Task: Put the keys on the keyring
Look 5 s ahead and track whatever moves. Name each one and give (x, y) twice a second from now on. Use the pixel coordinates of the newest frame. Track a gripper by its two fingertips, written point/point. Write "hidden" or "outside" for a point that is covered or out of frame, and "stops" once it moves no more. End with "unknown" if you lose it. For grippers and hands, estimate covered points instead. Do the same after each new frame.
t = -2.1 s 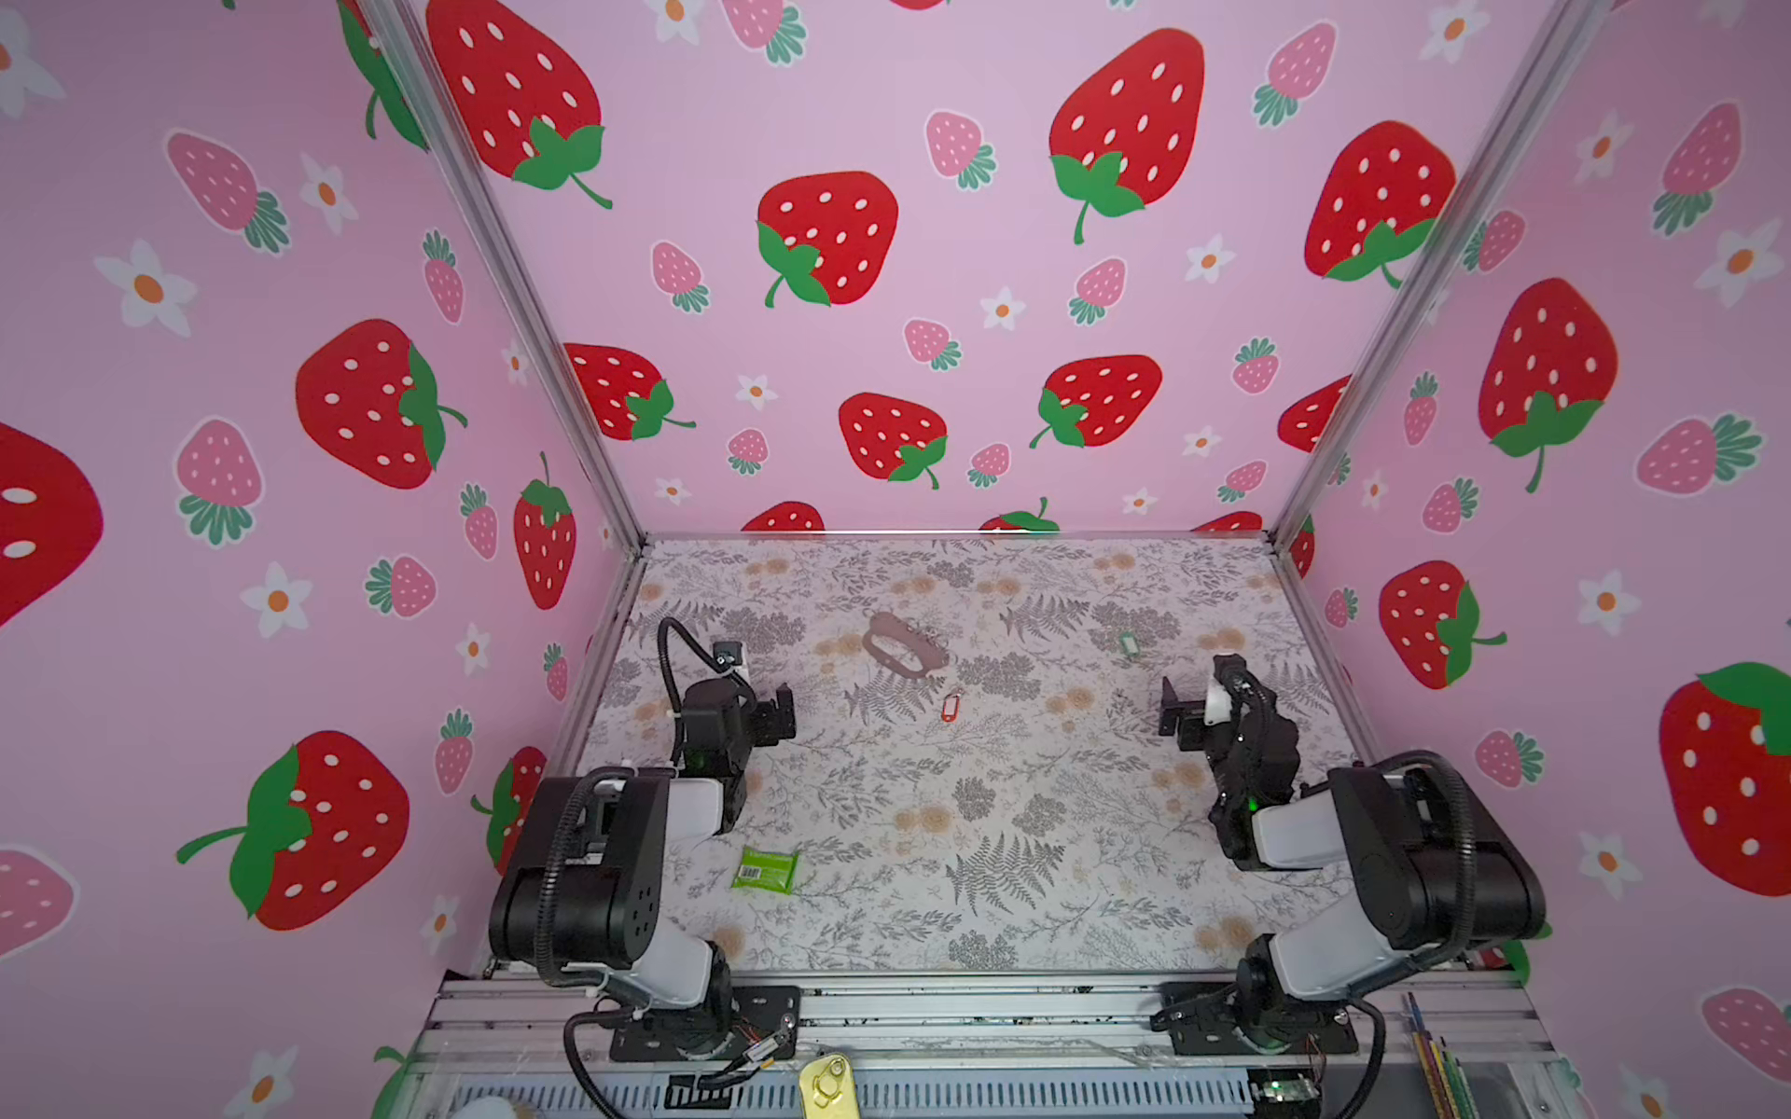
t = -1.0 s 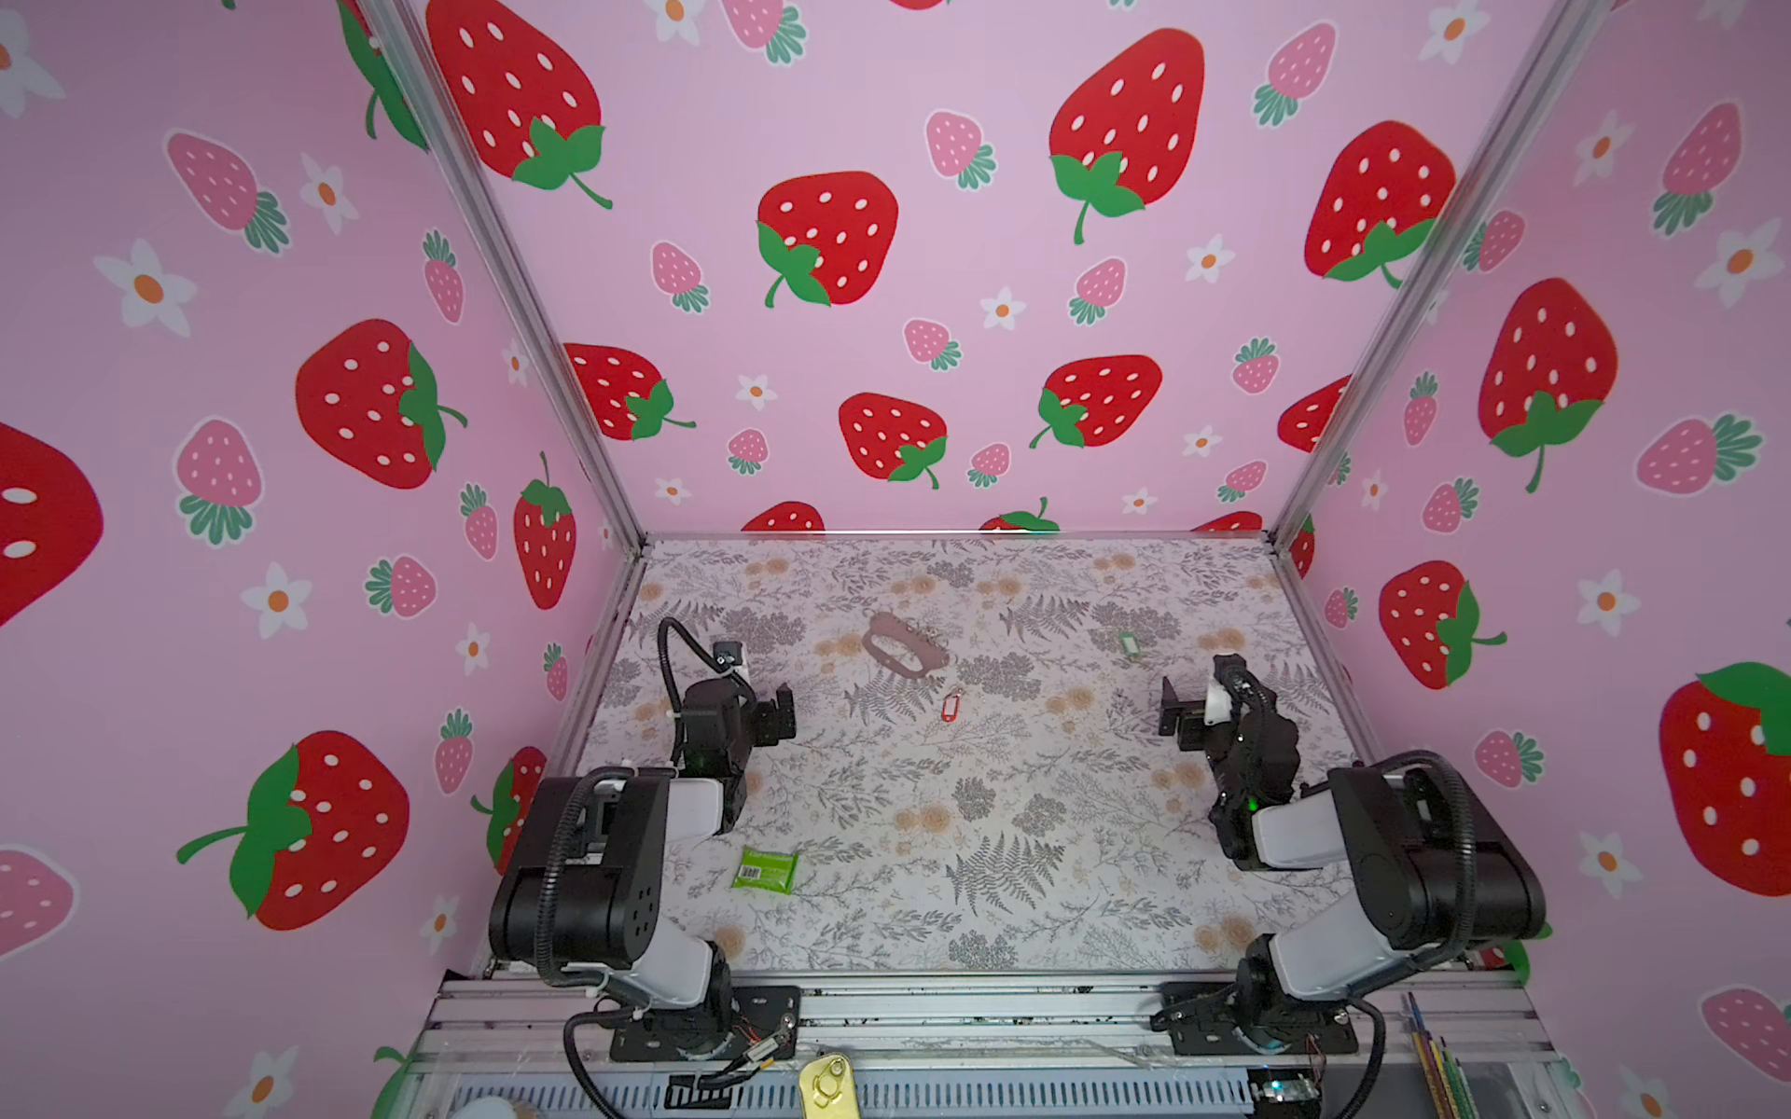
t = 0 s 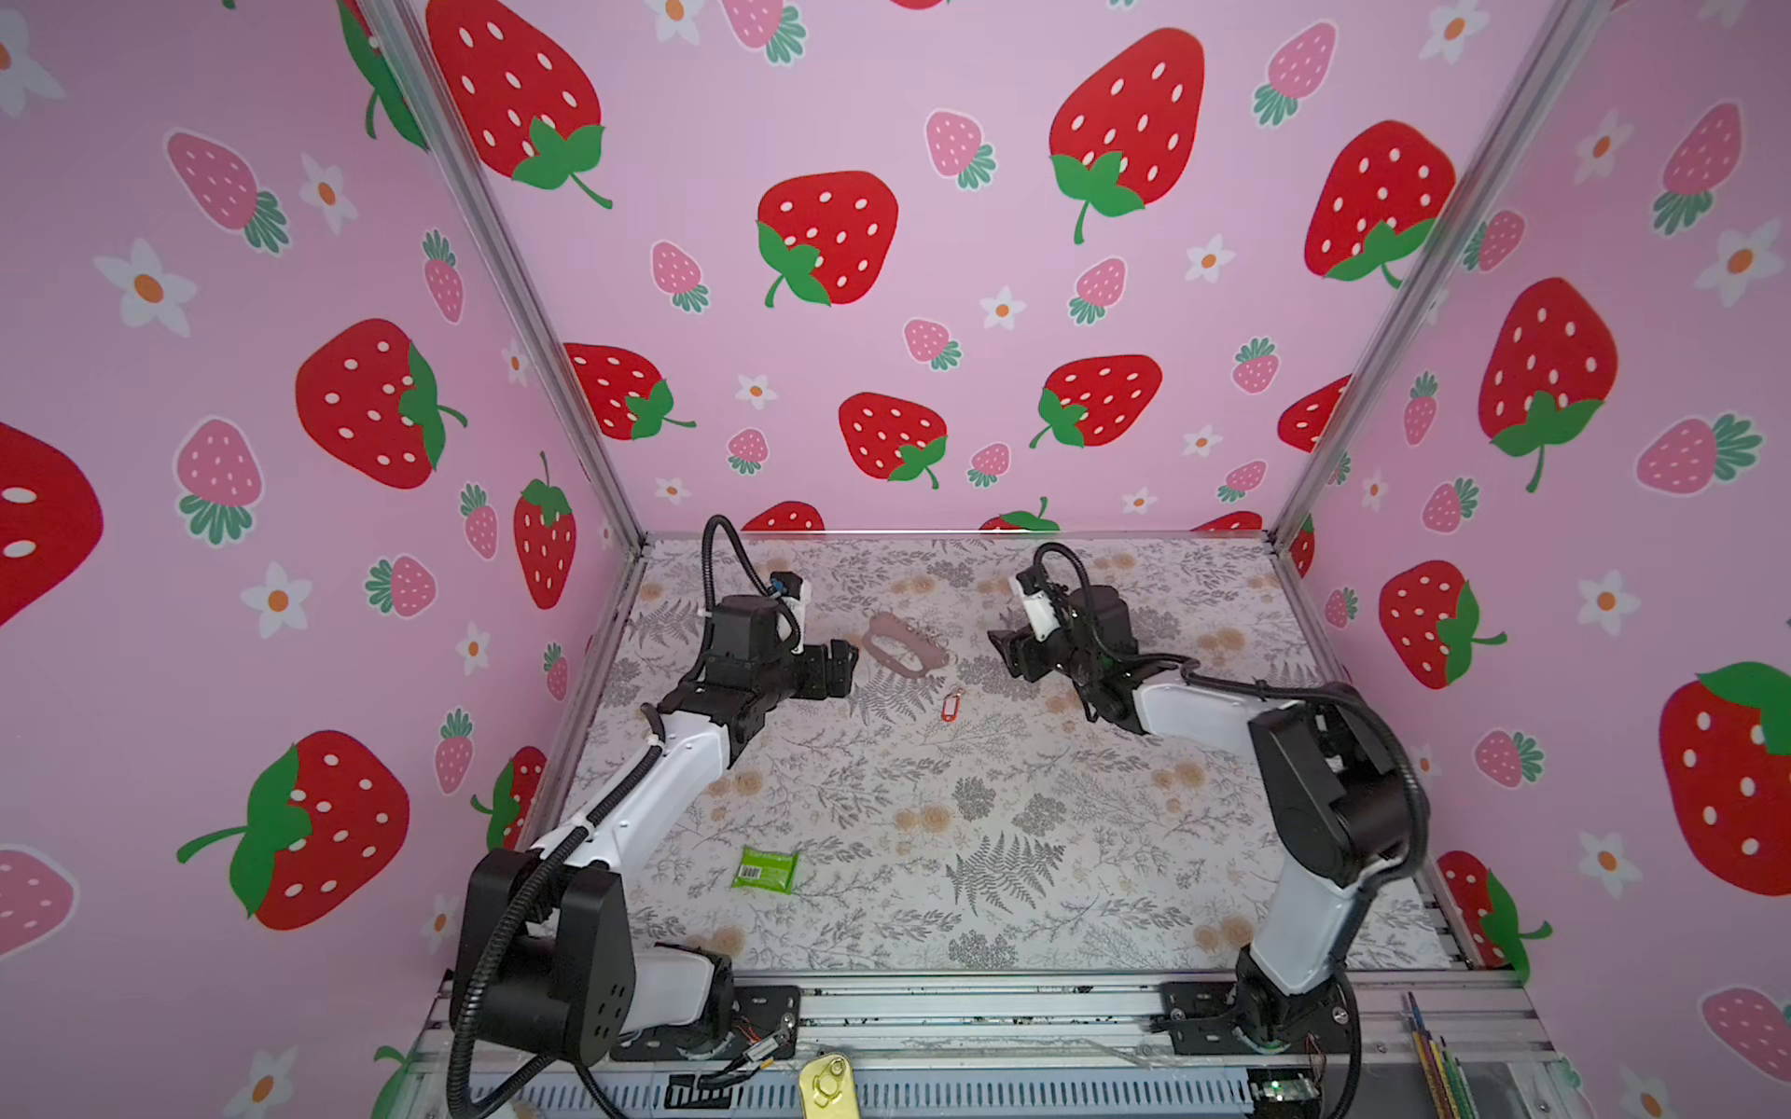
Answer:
metal keyring plate: (904, 646) (904, 646) (899, 648) (875, 656) (868, 660) stops
robot's left gripper: (797, 649)/(853, 652) (790, 661)/(848, 662) (791, 675)/(848, 677) (788, 674)/(846, 677) (779, 673)/(839, 680) stops
robot's right gripper: (992, 630)/(1027, 613) (939, 641)/(969, 627) (912, 660)/(938, 645) (880, 723)/(900, 706) (909, 730)/(925, 715) (893, 707)/(905, 699) (888, 703)/(897, 698) stops

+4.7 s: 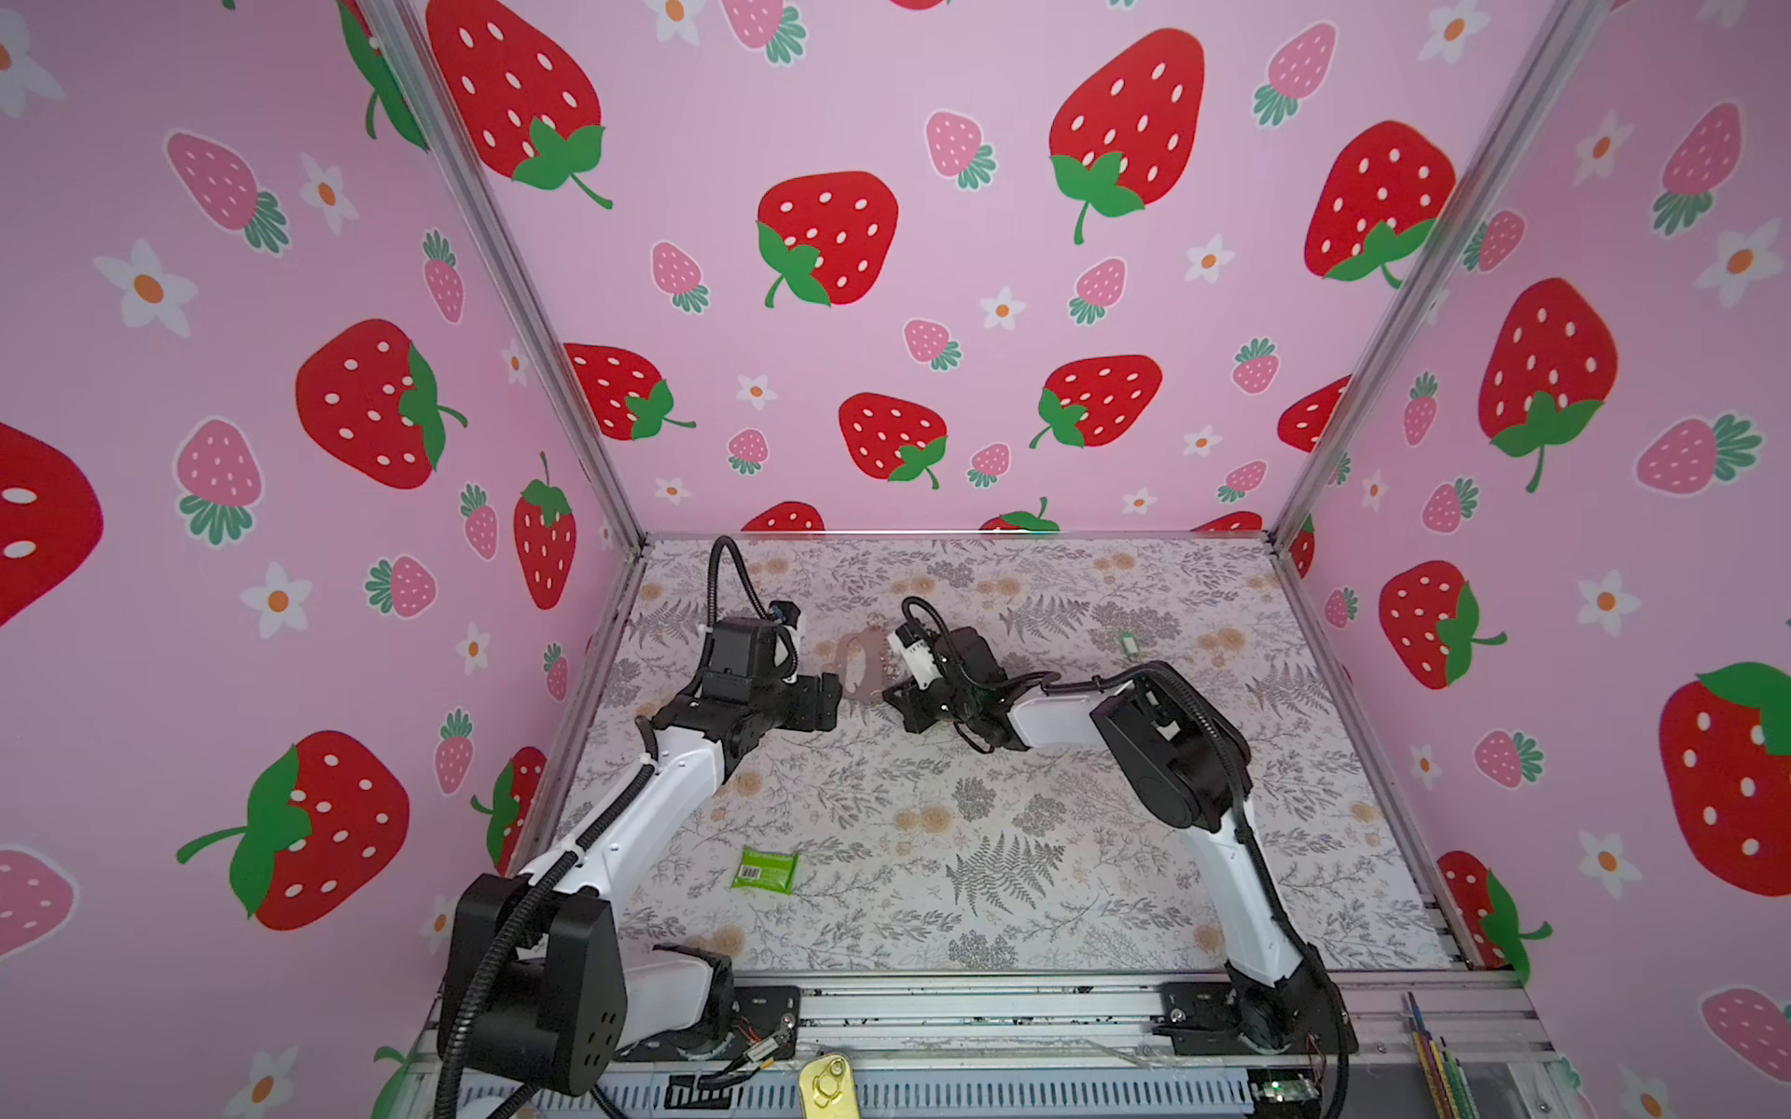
metal keyring plate: (865, 663) (871, 680) (879, 694) (877, 694) (876, 694) (876, 694) (882, 702) (904, 730) (916, 748) (915, 760) (921, 778)
robot's left gripper: (782, 683)/(839, 690) (776, 672)/(833, 679) (790, 667)/(844, 676) (796, 673)/(849, 688) (792, 670)/(846, 685) (792, 670)/(846, 685) (793, 668)/(845, 683) (827, 673)/(868, 701) (865, 688)/(883, 711) (900, 729)/(907, 746) (908, 733)/(912, 747)
robot's right gripper: (883, 695)/(884, 695) (897, 708)/(897, 708) (911, 733)/(911, 733) (892, 750)/(898, 737) (899, 742)/(905, 730) (904, 736)/(905, 734) (913, 748)/(913, 748) (927, 718)/(927, 718) (925, 715)/(925, 715) (923, 726)/(923, 726) (924, 730)/(924, 730)

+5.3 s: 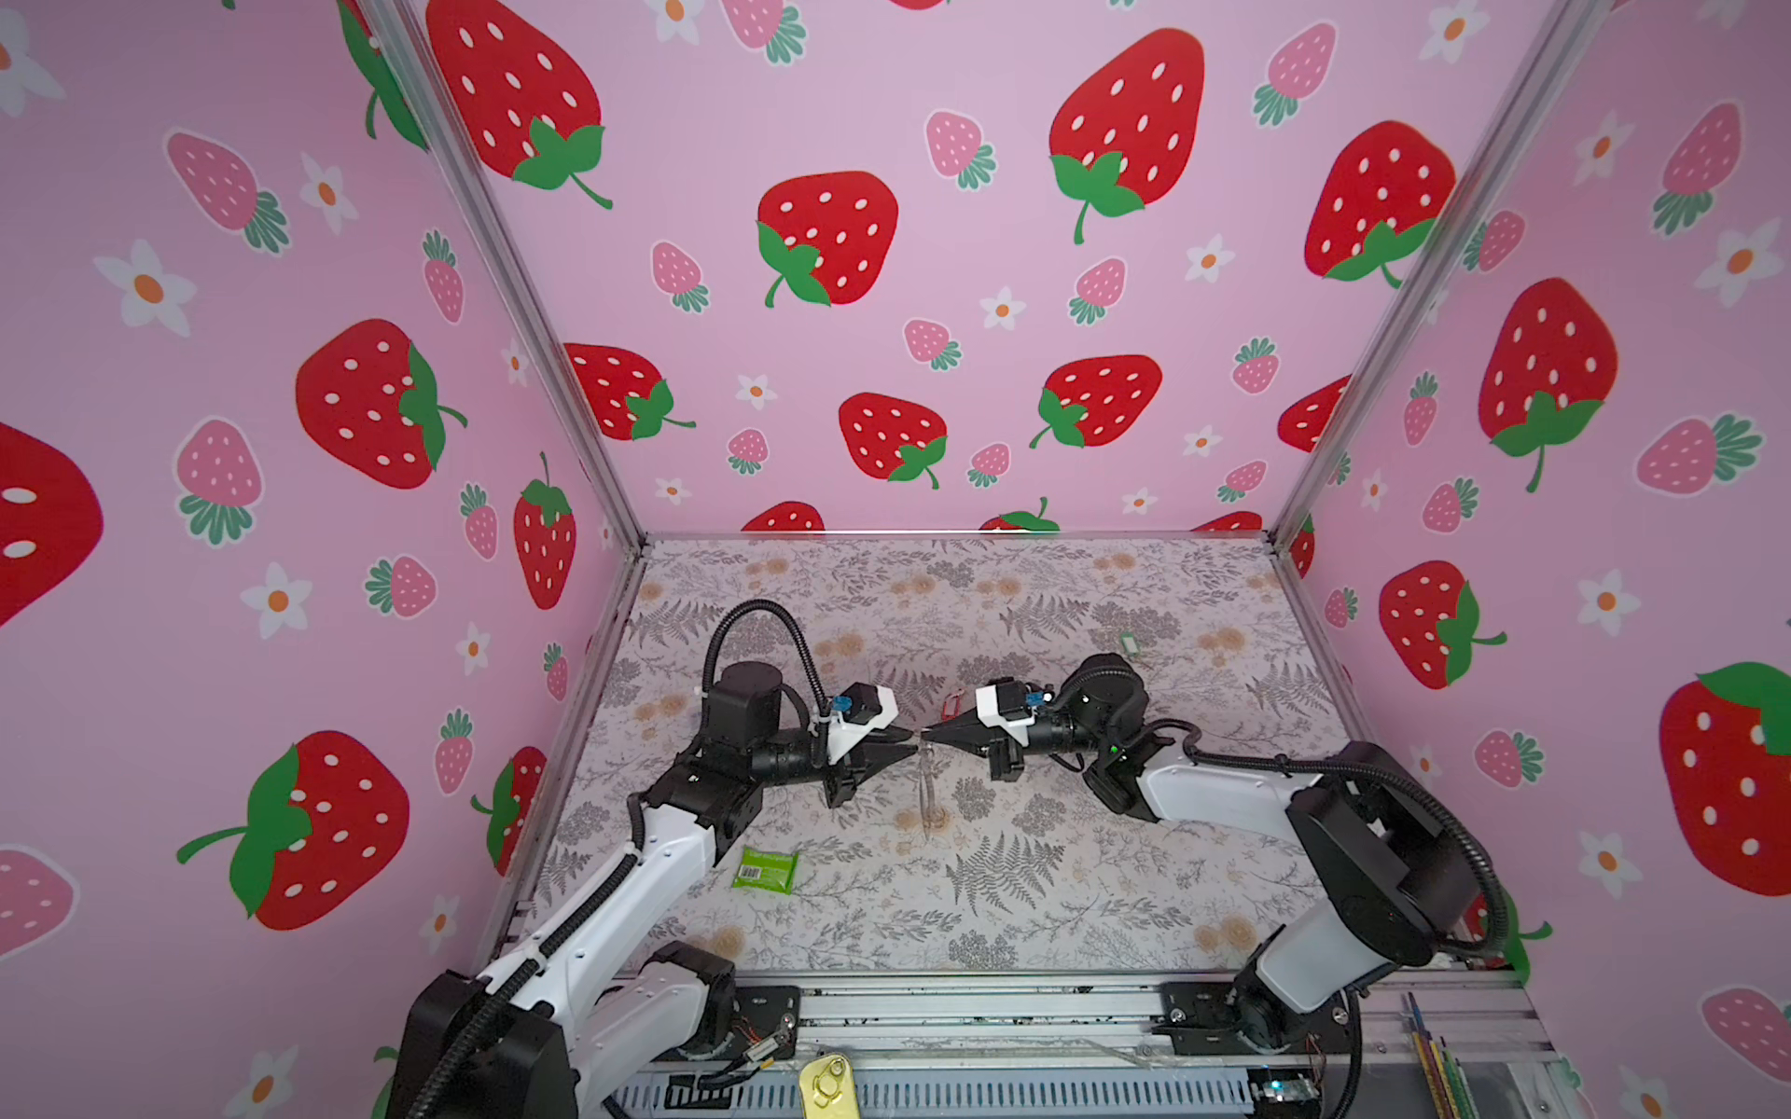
robot's right gripper: (924, 734)/(924, 734) (922, 738)/(922, 738) (920, 742)/(920, 742) (937, 743)/(937, 719) (962, 738)/(964, 717) (969, 754)/(971, 741) (954, 752)/(956, 741) (952, 748)/(952, 748) stops

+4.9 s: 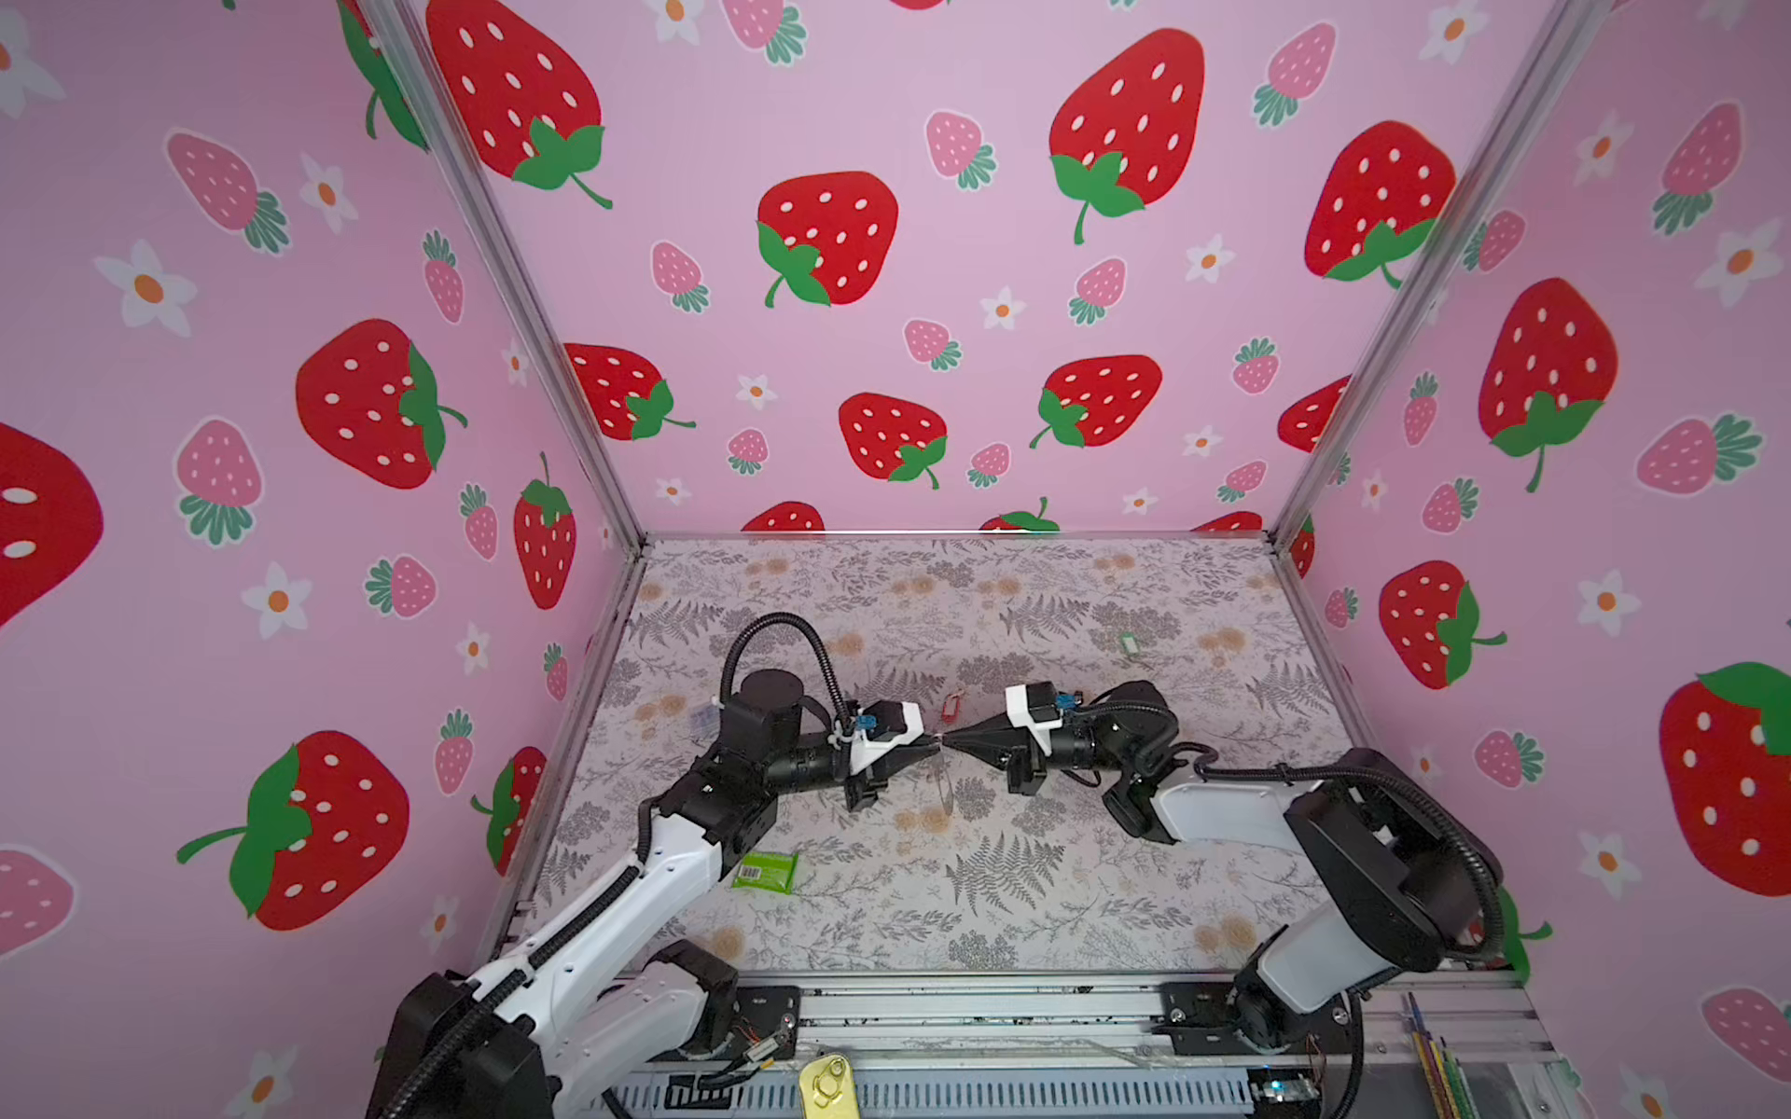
robot's right gripper: (944, 738)/(944, 738) (952, 743)/(953, 722) (978, 749)/(981, 729) (965, 756)/(968, 740) (960, 757)/(961, 746) (954, 763)/(956, 752) (954, 760)/(955, 751) (953, 759)/(953, 758) (953, 760)/(953, 758) (954, 757)/(954, 757) (957, 740)/(957, 740)

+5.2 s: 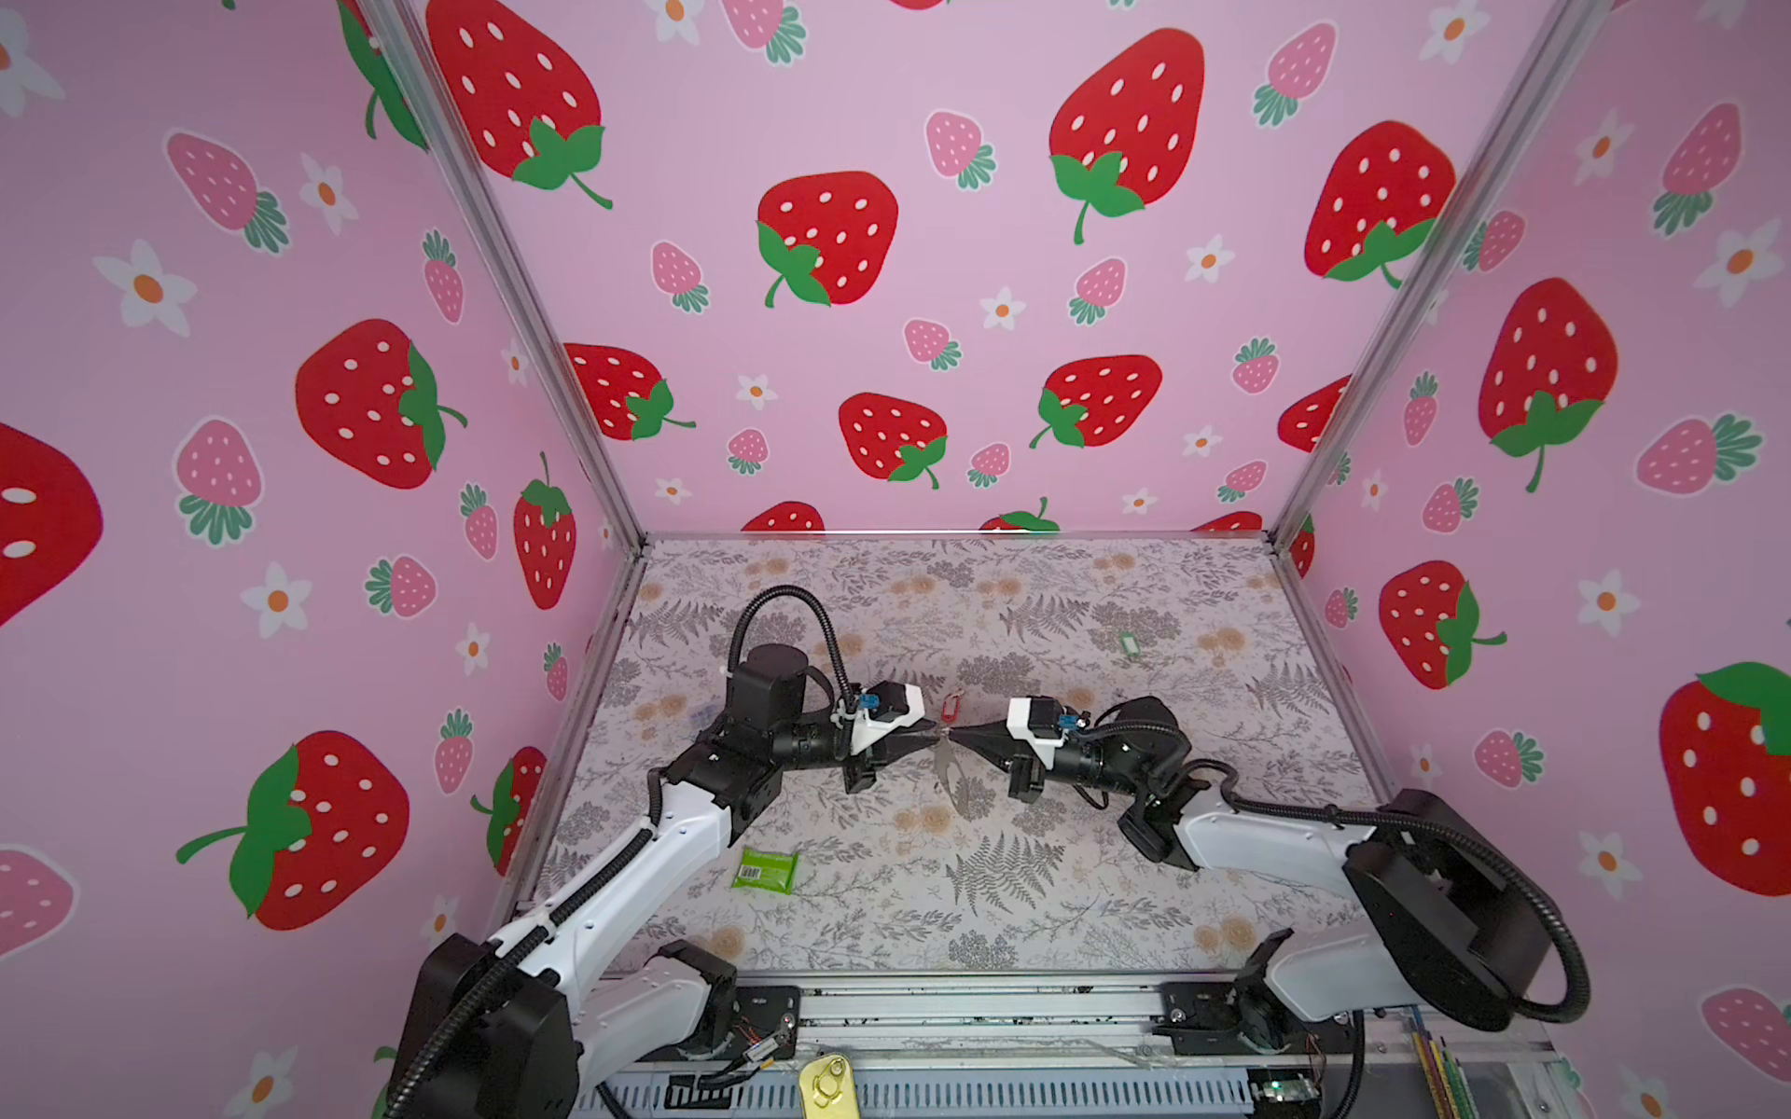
key with red tag: (951, 705) (951, 705) (951, 705) (951, 705) (951, 705) (951, 705) (951, 705) hidden hidden (977, 769) (977, 769)
robot's left gripper: (933, 725)/(935, 738) (934, 726)/(935, 734) (935, 733)/(935, 733) (930, 730)/(930, 730) (926, 728)/(926, 728) (924, 747)/(924, 747) (919, 746)/(919, 746) (905, 739)/(905, 739) stops
robot's right gripper: (951, 733)/(951, 733) (944, 731)/(944, 731) (942, 731)/(942, 731) (970, 720)/(977, 697) (994, 708)/(1008, 693) (973, 692)/(989, 683) (951, 678)/(968, 669) (930, 690)/(949, 681) (941, 732)/(952, 720) (960, 723)/(975, 708) (975, 747)/(984, 739)

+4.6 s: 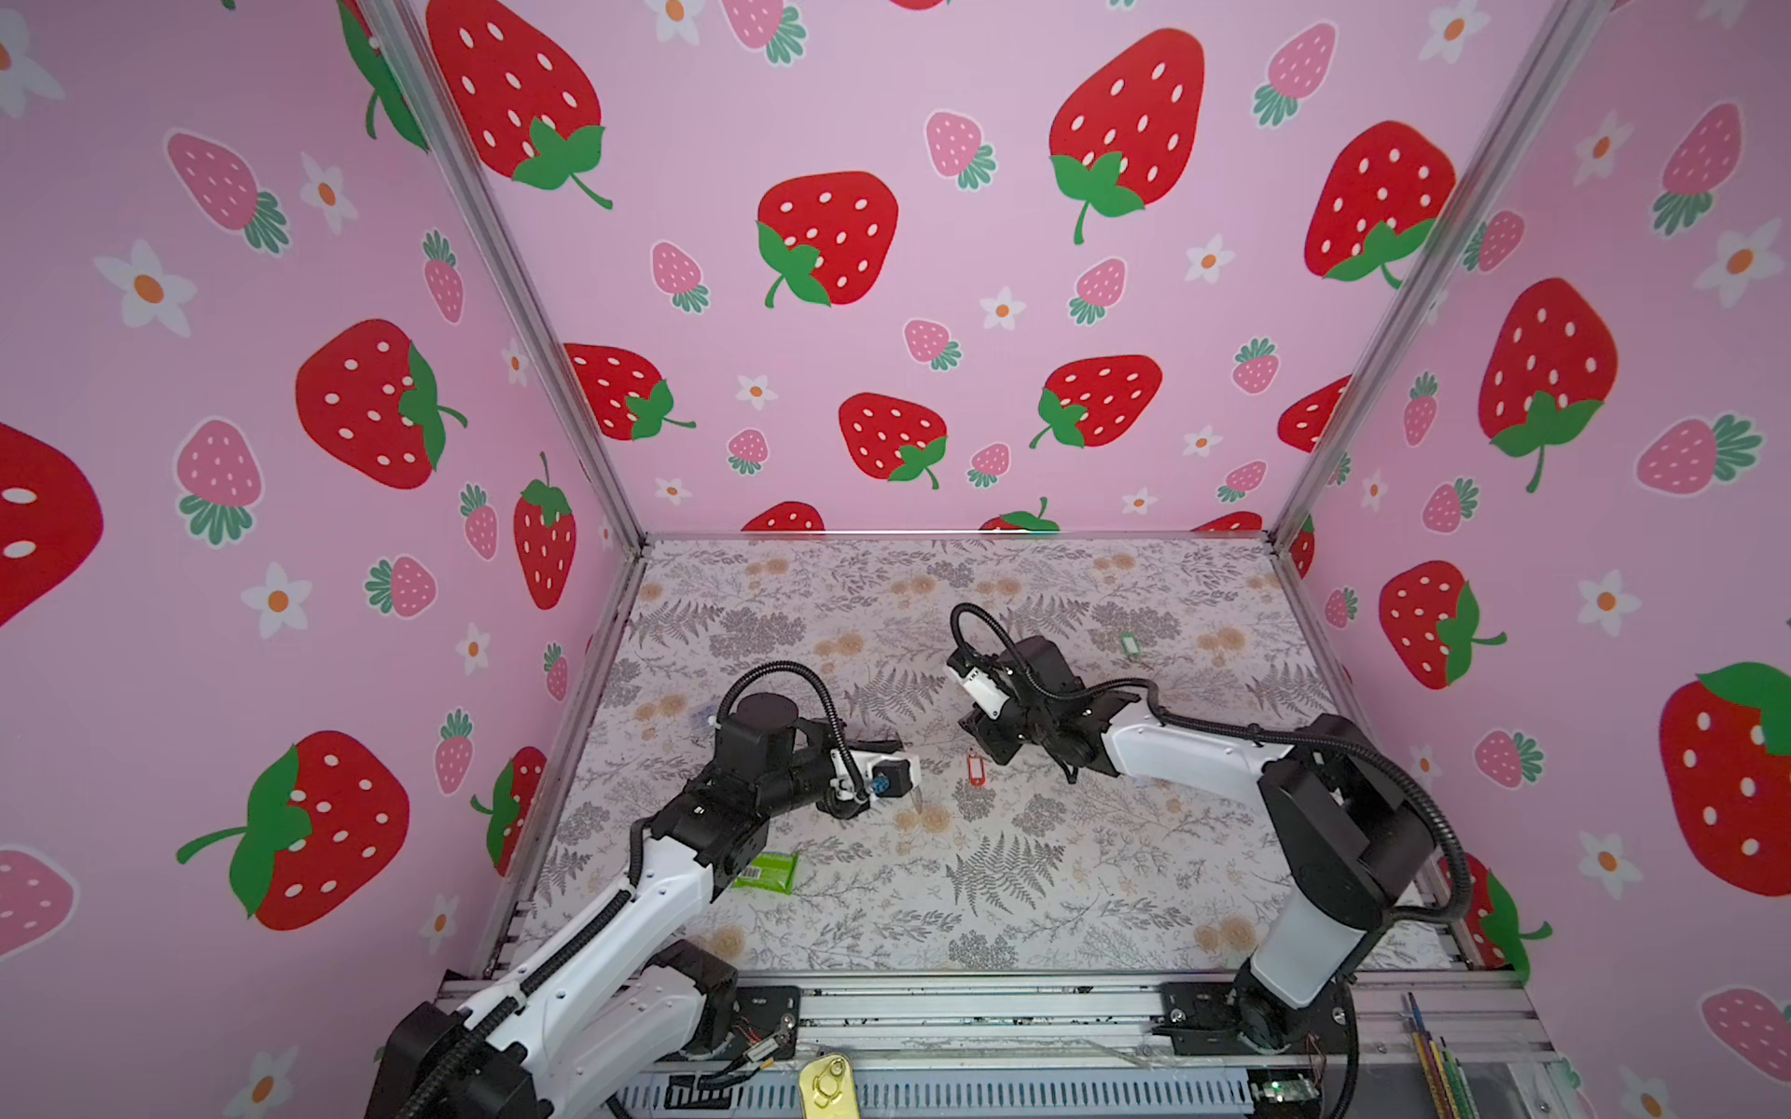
metal keyring plate: (915, 792) (918, 792) (920, 794) (921, 794) (921, 794) (927, 800) (945, 808) (959, 820) (967, 828) stops
robot's left gripper: (898, 743)/(898, 743) (899, 746)/(899, 746) (900, 747)/(900, 747) (901, 748)/(901, 748) (902, 749)/(902, 749) (914, 761)/(914, 761) (942, 775)/(942, 775) (960, 792)/(960, 792) stops
robot's right gripper: (963, 722)/(977, 708) (976, 751)/(985, 743) (972, 755)/(979, 748) (972, 758)/(977, 754) (977, 754)/(977, 754) (990, 743)/(990, 743) (1000, 755)/(1000, 755) (987, 767)/(987, 767) (983, 780)/(983, 780) stops

